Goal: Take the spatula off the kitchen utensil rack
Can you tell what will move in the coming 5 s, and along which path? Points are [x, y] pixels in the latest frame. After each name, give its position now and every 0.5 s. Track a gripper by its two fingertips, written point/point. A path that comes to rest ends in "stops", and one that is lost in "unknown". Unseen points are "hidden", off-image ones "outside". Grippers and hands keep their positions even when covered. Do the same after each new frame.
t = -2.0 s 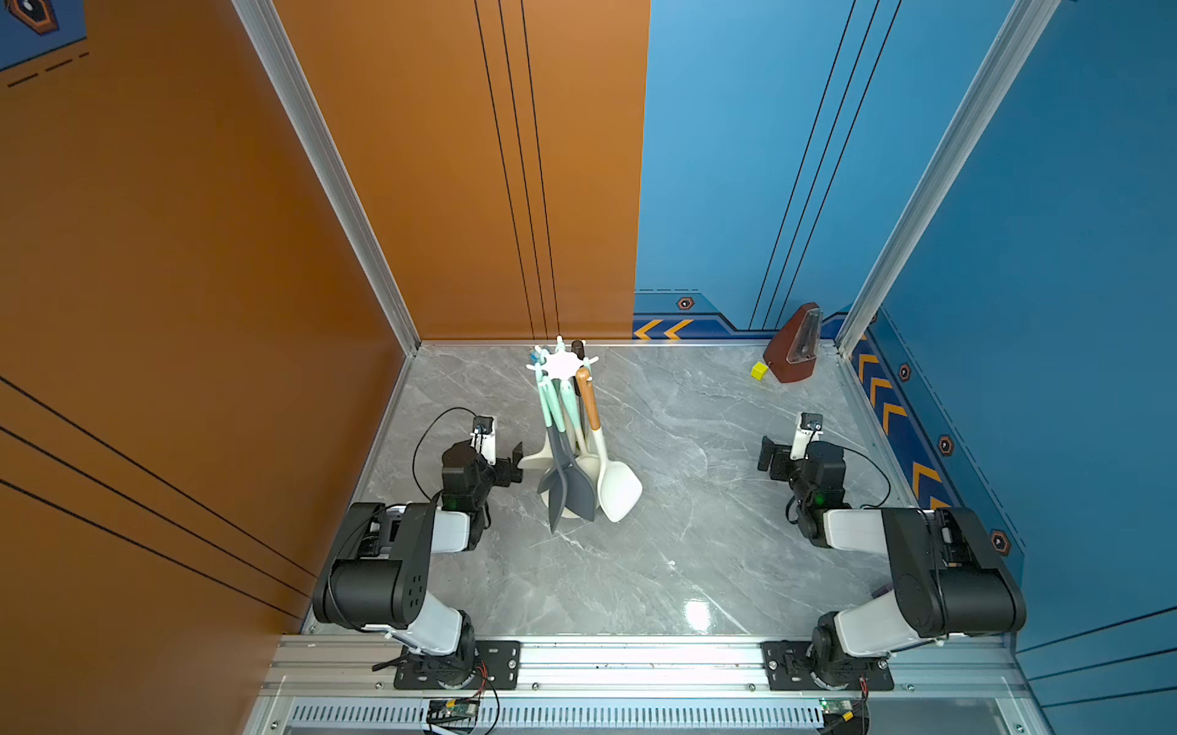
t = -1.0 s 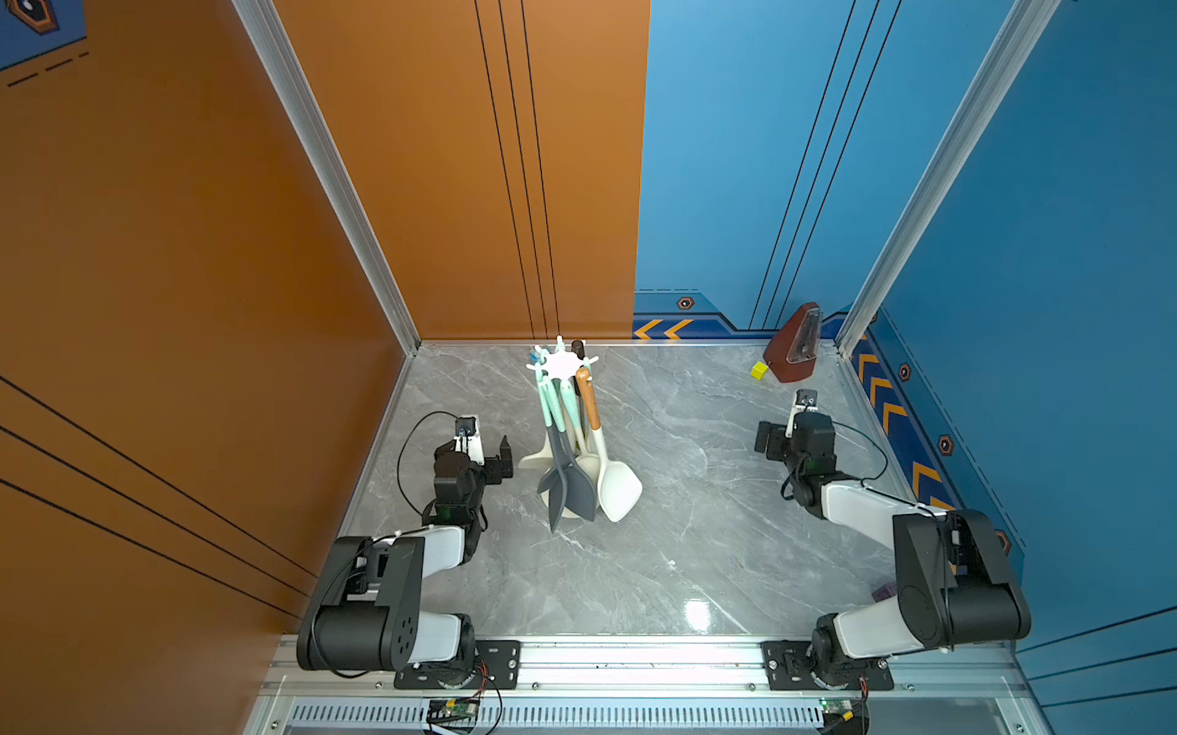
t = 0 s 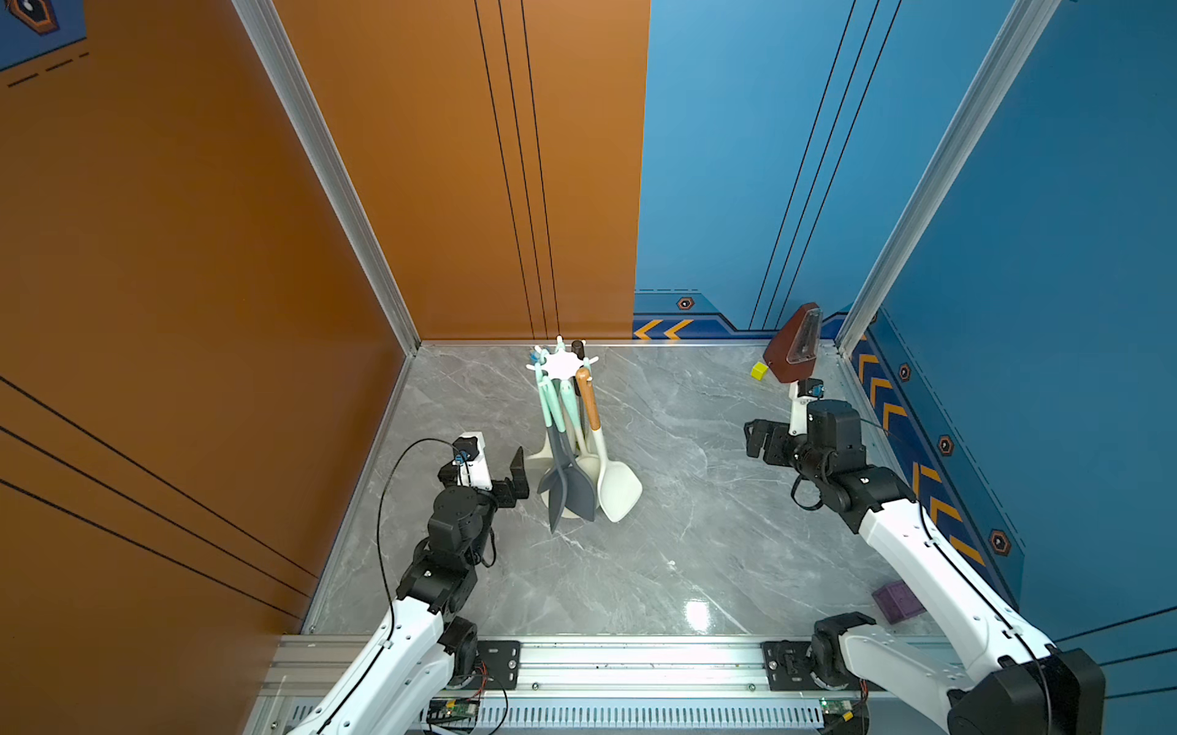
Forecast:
robot's left gripper: [472, 450]/[520, 450] [482, 452]/[531, 458] [493, 453]/[541, 467] [512, 446]/[557, 465] [520, 432]/[564, 453] [535, 424]/[570, 442] [546, 425]/[568, 438] [553, 427]/[569, 437] stops
robot's right gripper: [746, 426]/[792, 432] [720, 425]/[766, 423] [708, 421]/[753, 415] [687, 427]/[731, 414] [667, 429]/[704, 413] [643, 438]/[677, 416] [635, 438]/[668, 417] [628, 438]/[660, 416] [614, 446]/[646, 416] [605, 453]/[633, 422] [593, 442]/[618, 415]

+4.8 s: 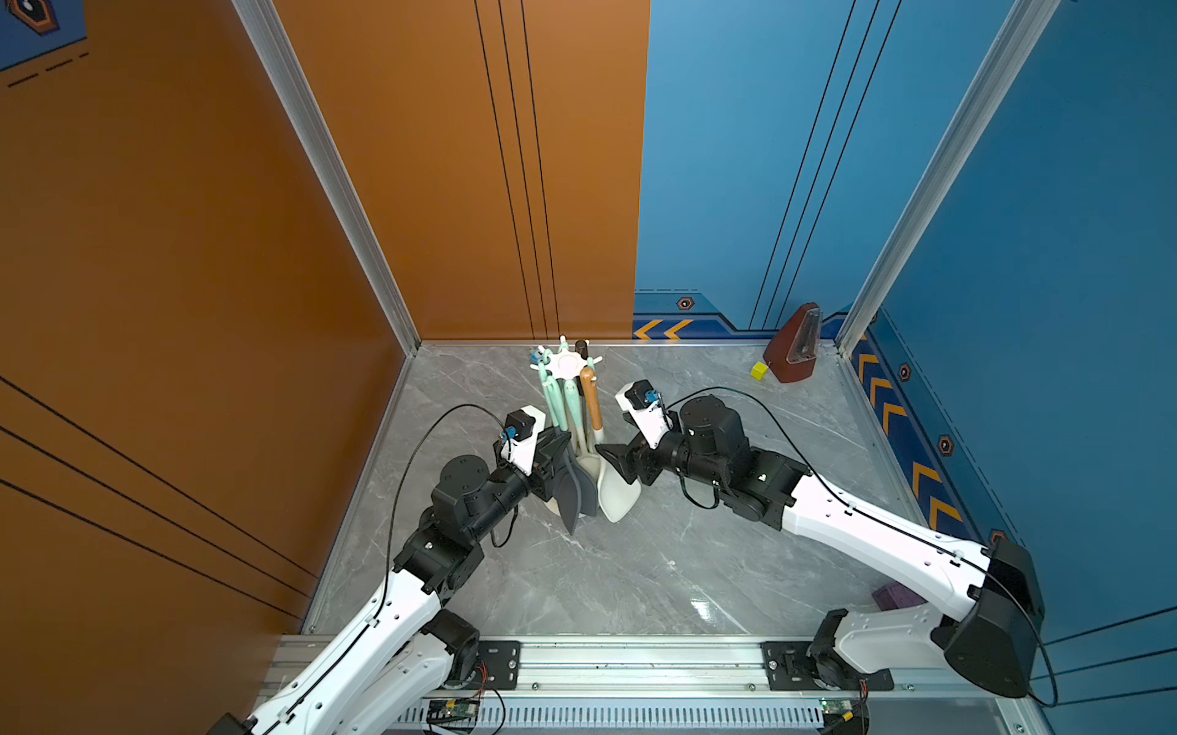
white spatula with wooden handle: [607, 456] [608, 456] [609, 456] [609, 456] [609, 456] [612, 458] [615, 459] [631, 456] [661, 447] [698, 435] [742, 415]
robot's right gripper: [597, 447]/[623, 418] [590, 440]/[613, 415] [590, 431]/[606, 414] [590, 431]/[600, 420] [590, 431]/[596, 424] [592, 431]/[598, 425] [598, 435]/[604, 428] [606, 435]/[613, 429] [648, 418]/[655, 412] [695, 402]/[703, 399] [733, 393]/[740, 391]

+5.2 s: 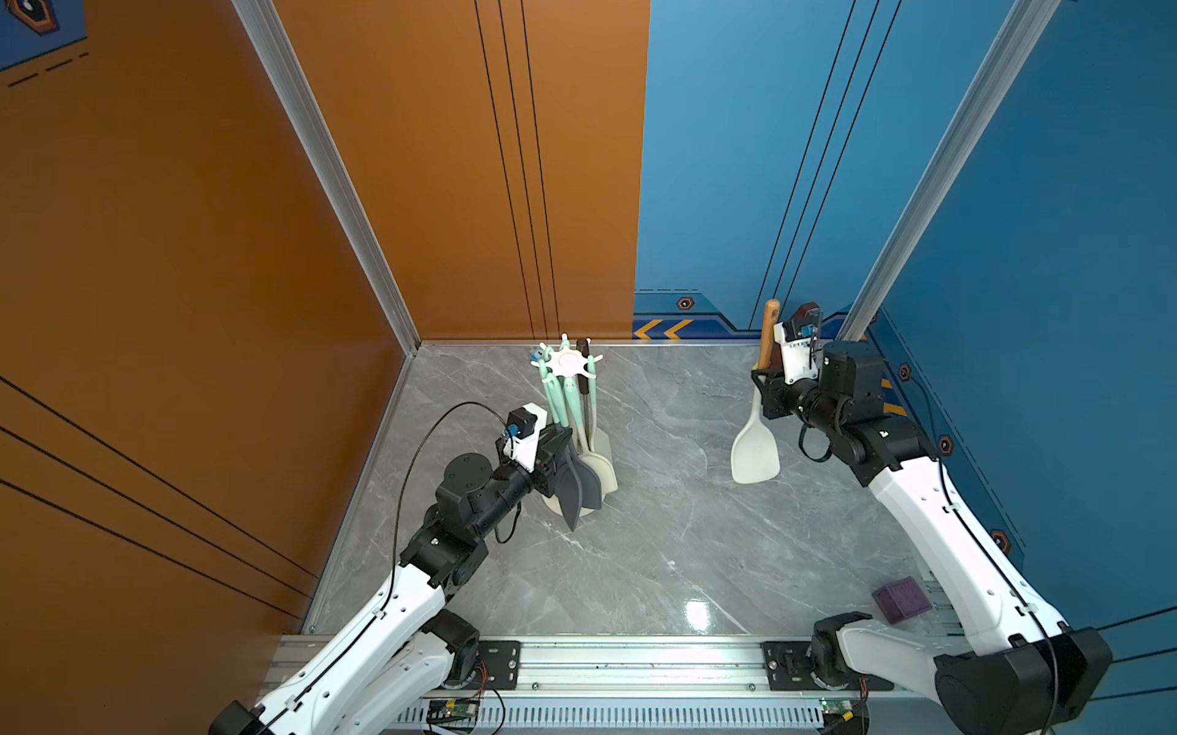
white spatula with wooden handle: [760, 404] [789, 388] [807, 384] [811, 373] [816, 400] [824, 415] [822, 440] [822, 449] stops
robot's right gripper: [754, 373]/[762, 372] [784, 356]/[792, 355] [800, 353]/[808, 352] [802, 341]/[810, 340] [804, 369]/[811, 369] [811, 383]/[818, 383] [811, 409]/[818, 409] [809, 419]/[816, 420] [808, 425]/[815, 425] stops

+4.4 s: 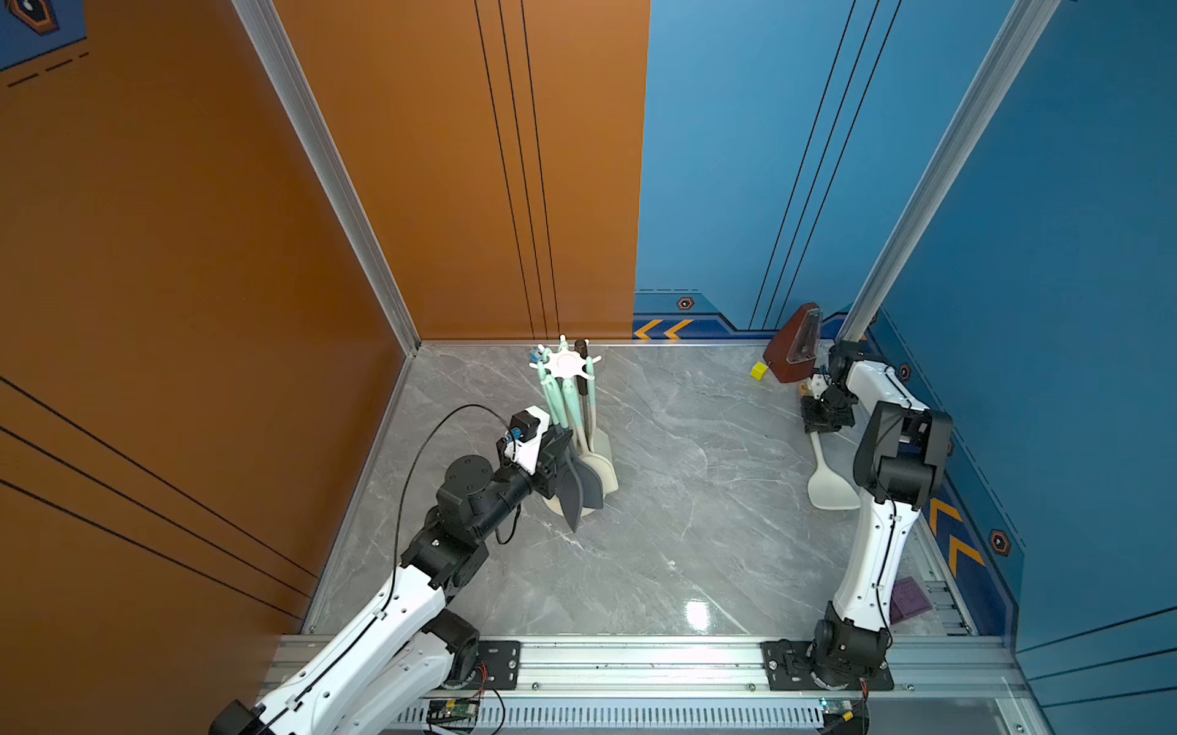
robot's right gripper: [808, 431]/[815, 431] [807, 431]/[814, 431] [804, 430]/[815, 431] [804, 403]/[817, 403] [766, 372]/[780, 370] [690, 382]/[702, 375] [625, 401]/[635, 391] [608, 405]/[617, 392] [599, 403]/[605, 392] [591, 397]/[598, 385] [583, 397]/[586, 390]

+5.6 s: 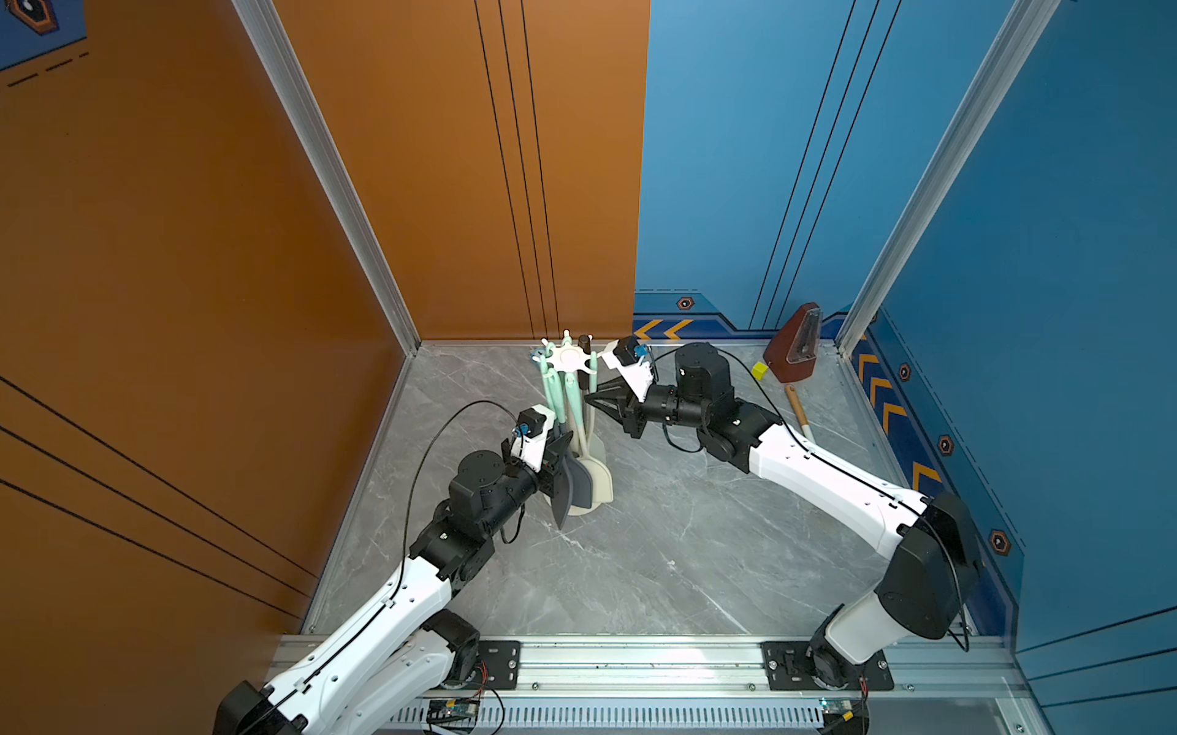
cream spatula with mint handle: [596, 424] [605, 423] [622, 419] [656, 409] [691, 401] [738, 396] [764, 414] [771, 428] [771, 440] stops
robot's right gripper: [586, 397]/[590, 391] [595, 393]/[598, 387] [613, 388]/[617, 383] [648, 368]/[653, 364] [687, 365]/[693, 363] [737, 359]/[744, 359] [764, 377]/[771, 377] [769, 385]/[776, 385] [764, 398]/[770, 397] [764, 409]/[770, 409] [760, 411]/[766, 411]

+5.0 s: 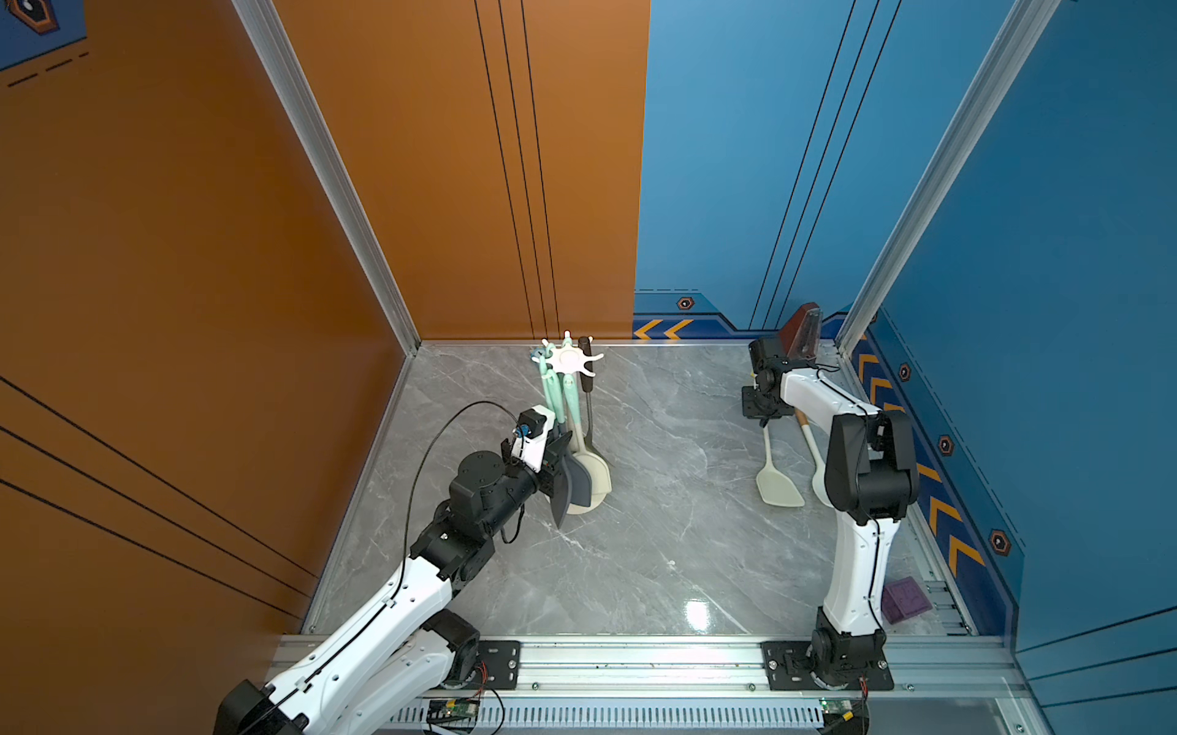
robot's right gripper: [759, 411]/[765, 411] [756, 413]/[762, 413] [755, 417]/[761, 417] [757, 418]/[763, 417] [757, 416]/[763, 416] [755, 416]/[764, 415] [753, 415]/[761, 415] [756, 405]/[768, 404] [742, 384]/[753, 383] [709, 384]/[721, 381] [681, 387]/[691, 381]

